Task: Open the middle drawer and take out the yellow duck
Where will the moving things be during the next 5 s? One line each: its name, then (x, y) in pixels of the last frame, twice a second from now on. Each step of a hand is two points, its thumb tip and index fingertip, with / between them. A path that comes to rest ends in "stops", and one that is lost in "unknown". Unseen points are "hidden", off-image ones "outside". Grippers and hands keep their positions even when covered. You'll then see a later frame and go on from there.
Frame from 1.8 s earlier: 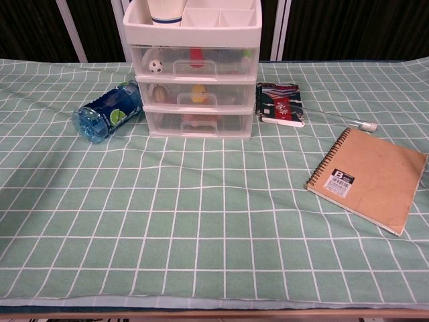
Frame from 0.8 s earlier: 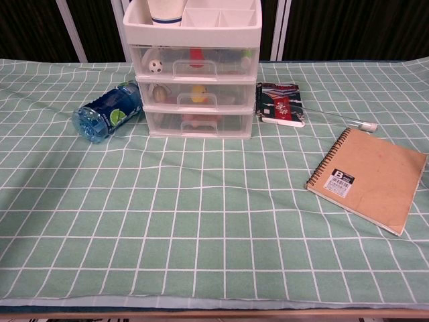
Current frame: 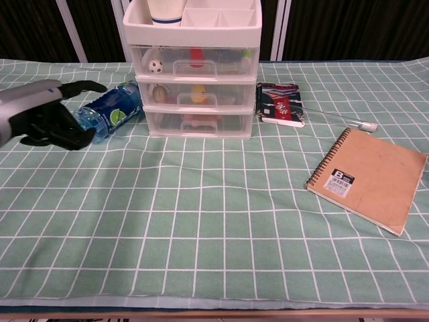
yellow toy duck: (199, 94) (199, 94) (199, 94) (199, 94) (200, 94) (203, 94) (210, 97) (213, 100) stops
clear plastic drawer: (198, 90) (198, 90) (198, 90) (198, 90) (199, 90) (201, 90) (208, 92) (211, 94) stops
white drawer cabinet: (196, 64) (196, 64) (196, 64) (196, 64) (197, 64) (200, 64) (206, 65) (210, 67) stops
five-fingered robot hand: (92, 131)/(105, 89) (165, 136)/(167, 104) (193, 133)/(190, 106) (205, 131)/(200, 106) (217, 129)/(210, 107) (225, 127)/(219, 107) (228, 127)/(228, 111) (225, 131)/(231, 117) (219, 128)/(231, 113) (214, 105)/(231, 85) (198, 105)/(213, 87)

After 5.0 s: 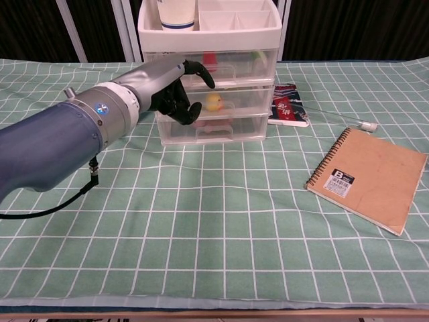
yellow toy duck: (214, 102) (213, 104) (212, 109) (209, 119) (199, 128) (190, 137) (183, 144) (182, 152) stops
clear plastic drawer: (212, 95) (212, 99) (212, 106) (210, 117) (202, 123) (194, 132) (187, 140) (183, 146) stops
white drawer cabinet: (210, 68) (210, 68) (210, 69) (210, 71) (206, 73) (203, 74) (202, 76) stops
five-fingered robot hand: (198, 105)/(213, 87) (194, 110)/(208, 97) (191, 115)/(203, 109) (186, 122)/(196, 122) (173, 126)/(183, 129) (161, 132)/(171, 137) (152, 140)/(163, 145) (154, 172)/(169, 138) (166, 146)/(185, 115) (168, 133)/(204, 107) (157, 138)/(198, 123)

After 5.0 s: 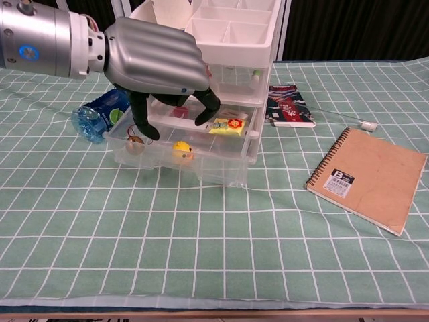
yellow toy duck: (182, 152) (182, 152) (182, 153) (185, 153) (190, 144) (179, 116) (119, 74) (13, 121) (41, 162) (49, 172) (56, 180)
five-fingered robot hand: (157, 138)/(198, 123) (162, 140)/(203, 129) (167, 149)/(208, 144) (172, 152)/(202, 150) (178, 144)/(203, 142) (165, 118)/(192, 112) (105, 80)/(134, 68) (0, 122)/(26, 113) (30, 169)/(50, 154) (35, 175)/(66, 146) (39, 180)/(79, 140)

